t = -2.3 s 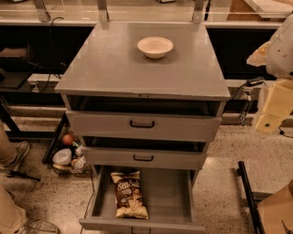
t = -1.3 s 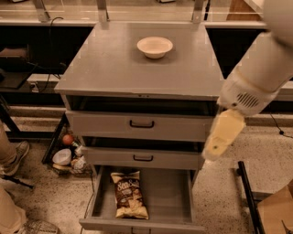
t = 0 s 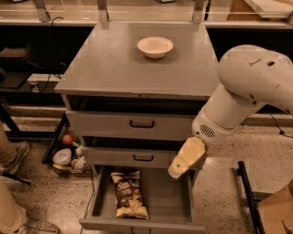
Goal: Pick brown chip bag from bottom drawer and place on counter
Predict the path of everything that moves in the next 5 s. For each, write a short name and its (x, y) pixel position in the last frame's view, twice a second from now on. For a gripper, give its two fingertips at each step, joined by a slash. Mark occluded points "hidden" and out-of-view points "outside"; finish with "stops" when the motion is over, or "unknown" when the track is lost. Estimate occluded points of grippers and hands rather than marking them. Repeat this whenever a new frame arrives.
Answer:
robot gripper: (173, 175)/(195, 133) (157, 189)/(179, 152) (142, 202)/(164, 171) (139, 198)/(157, 175) (136, 195)/(151, 178) (128, 190)/(141, 177) (119, 189)/(130, 181) (120, 190)/(130, 183) (120, 192)/(130, 186) (119, 194)/(129, 189) (115, 195)/(126, 189)

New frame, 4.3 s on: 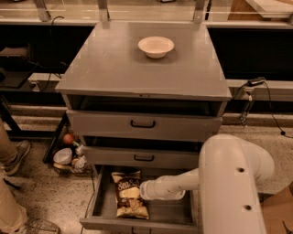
brown chip bag: (129, 195) (129, 195) (129, 195) (128, 195) (128, 196) (127, 195) (126, 194) (126, 192) (127, 189) (131, 185) (135, 177)
robot gripper: (120, 194)/(130, 188) (116, 195)/(127, 189) (113, 196)/(124, 190) (118, 195)/(125, 190) (123, 194)/(127, 190) (126, 193)/(128, 190) (125, 191)/(128, 188) (125, 189)/(127, 187) (127, 186)/(130, 183) (133, 181)/(136, 178) (139, 175)/(141, 171)

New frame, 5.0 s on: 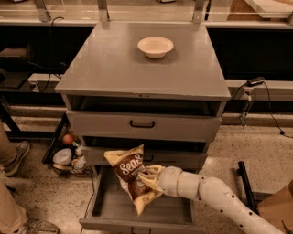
brown chip bag: (135, 177) (138, 172) (145, 157) (150, 139) (149, 127) (154, 94) (160, 53) (168, 21) (176, 18) (180, 28) (180, 44)
robot gripper: (139, 175)/(141, 171) (142, 170)/(146, 167) (151, 157)/(154, 152) (159, 141)/(162, 135) (160, 129)/(163, 123) (166, 99)/(169, 93) (172, 56)/(175, 50) (176, 22)/(180, 16) (180, 18)/(184, 12) (182, 25)/(186, 20) (183, 39)/(186, 34)

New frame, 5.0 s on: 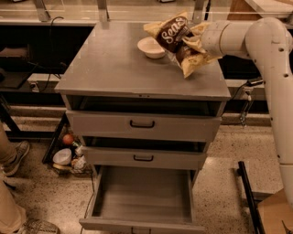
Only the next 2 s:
brown chip bag: (180, 44) (181, 50) (181, 53) stops
robot gripper: (183, 39)/(186, 34) (183, 44)/(187, 39) (181, 50)/(188, 37) (181, 55)/(197, 24) (187, 59)/(222, 0)

